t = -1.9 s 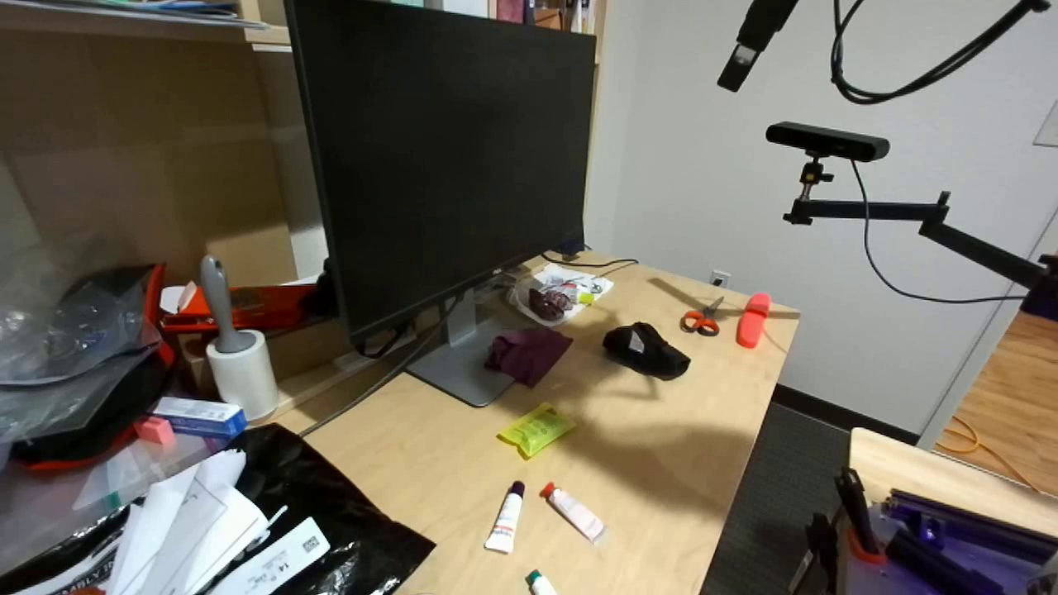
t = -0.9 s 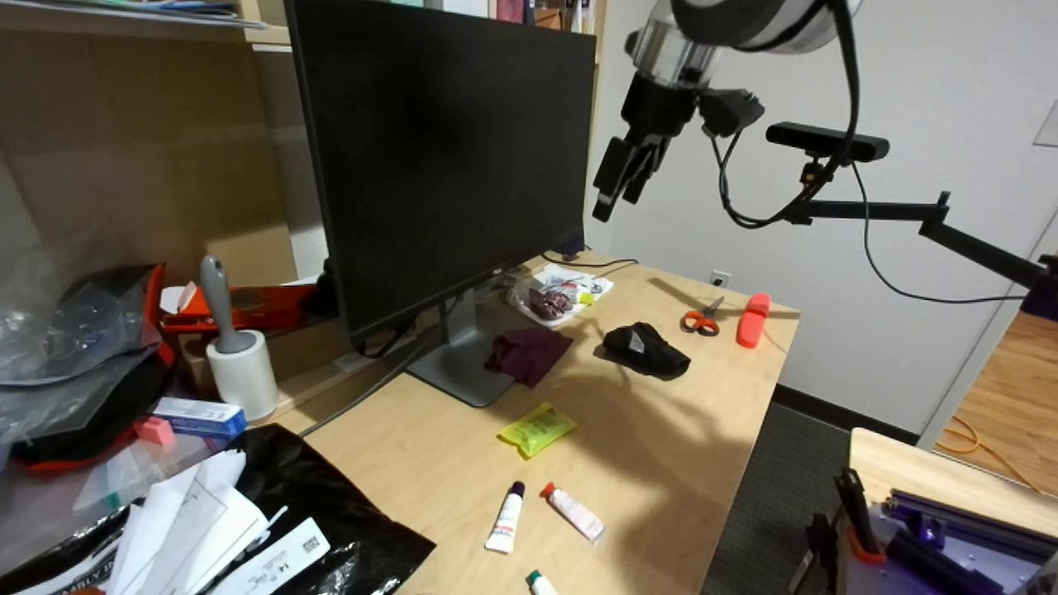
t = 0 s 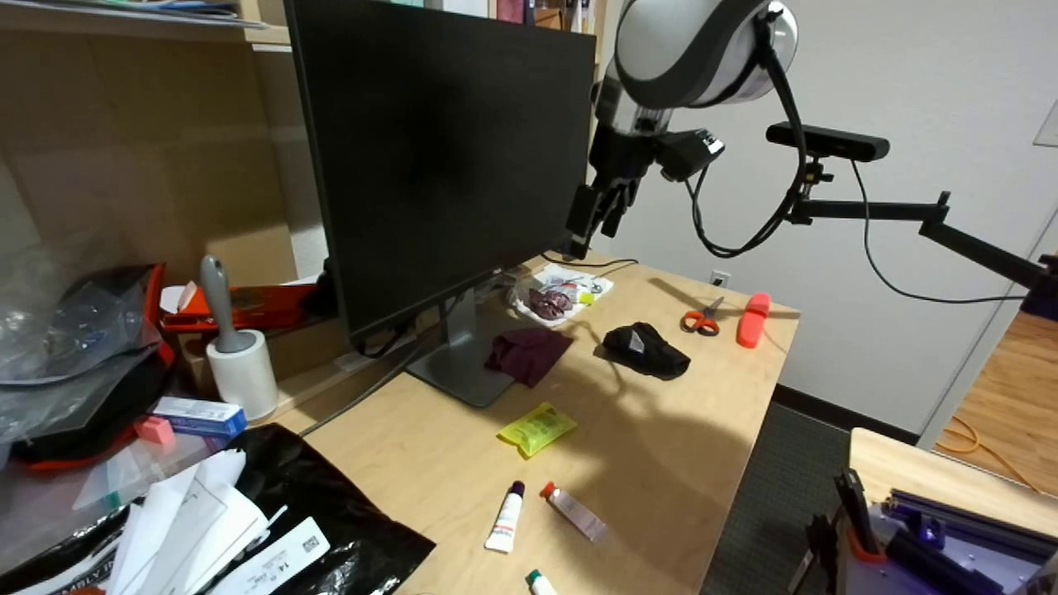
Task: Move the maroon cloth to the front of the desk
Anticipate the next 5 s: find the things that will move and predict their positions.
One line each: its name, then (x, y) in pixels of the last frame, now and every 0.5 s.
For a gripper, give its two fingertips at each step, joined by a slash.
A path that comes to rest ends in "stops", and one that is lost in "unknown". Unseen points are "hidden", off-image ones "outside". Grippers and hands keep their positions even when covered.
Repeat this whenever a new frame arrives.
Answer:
gripper: (608, 236)/(579, 256) (573, 294)/(540, 318) (569, 313)/(537, 336) (556, 336)/(525, 363) (559, 337)/(525, 363) (549, 334)/(510, 356) (590, 323)/(549, 341) (584, 297)/(543, 315) (618, 308)/(580, 329) (619, 314)/(582, 335) (611, 340)/(577, 360)

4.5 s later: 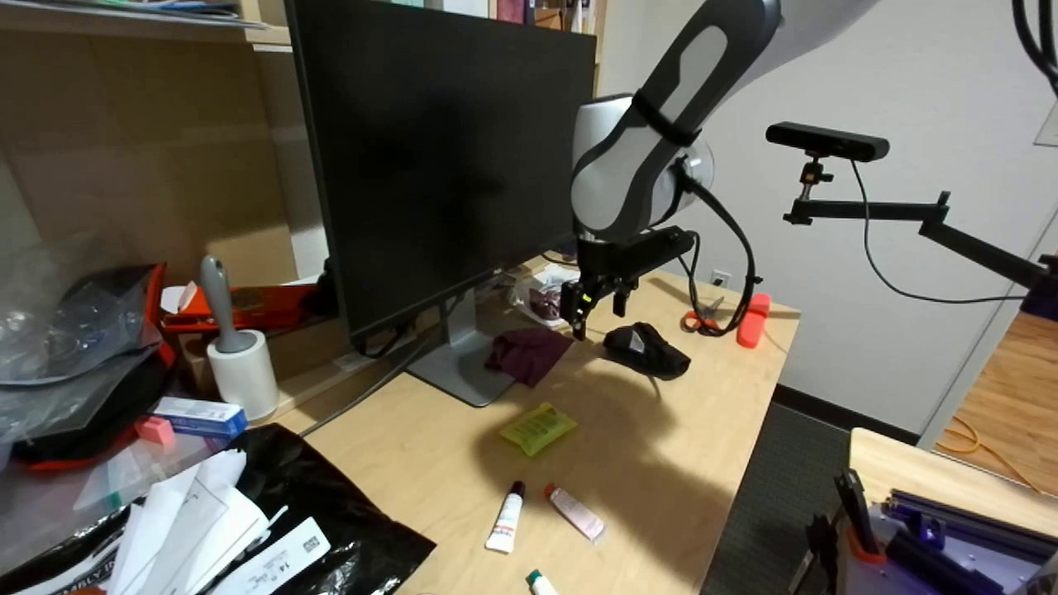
gripper: (619, 315)/(582, 337) (609, 342)/(576, 361) (589, 354)/(561, 375) (579, 348)/(552, 370) (560, 358)/(536, 381) (556, 362)/(541, 378) (561, 367)/(557, 371) (571, 350)/(557, 364) (555, 344)/(532, 368) (547, 347)/(528, 366) (539, 348)/(533, 355)

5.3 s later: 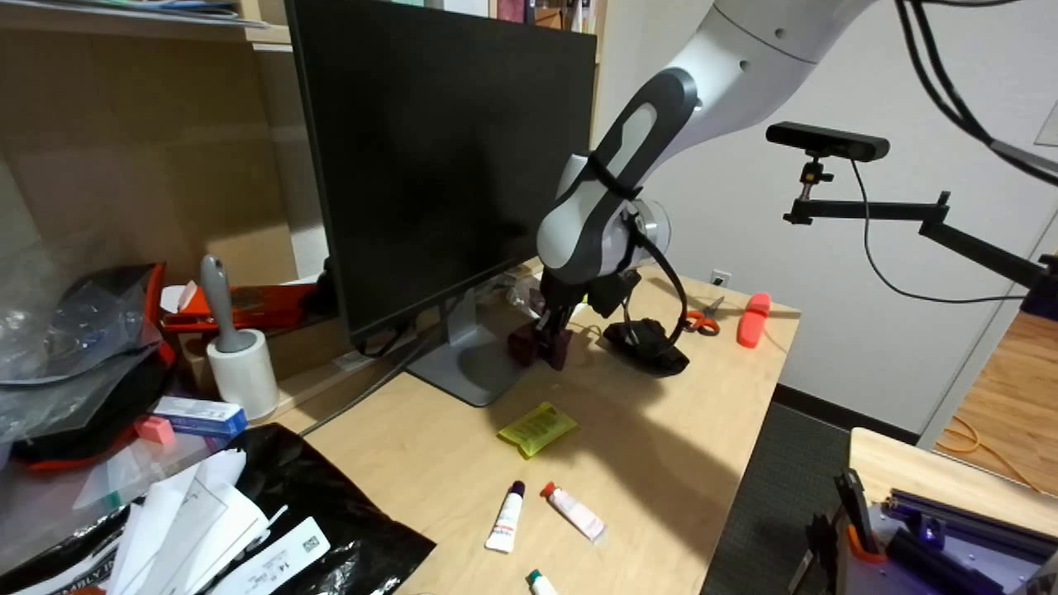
maroon cloth: (539, 344) (600, 361) (654, 377) (679, 384) (686, 386) (693, 388) (699, 398) (705, 409) (709, 416) stops
gripper: (549, 353)/(547, 354) (621, 360)/(620, 363) (672, 378)/(673, 381) (691, 373)/(692, 376) (687, 375)/(688, 378) (702, 383)/(704, 386) (715, 400)/(717, 404) (719, 419)/(721, 423) (718, 410)/(728, 436) (726, 404)/(745, 447) (695, 393)/(715, 436)

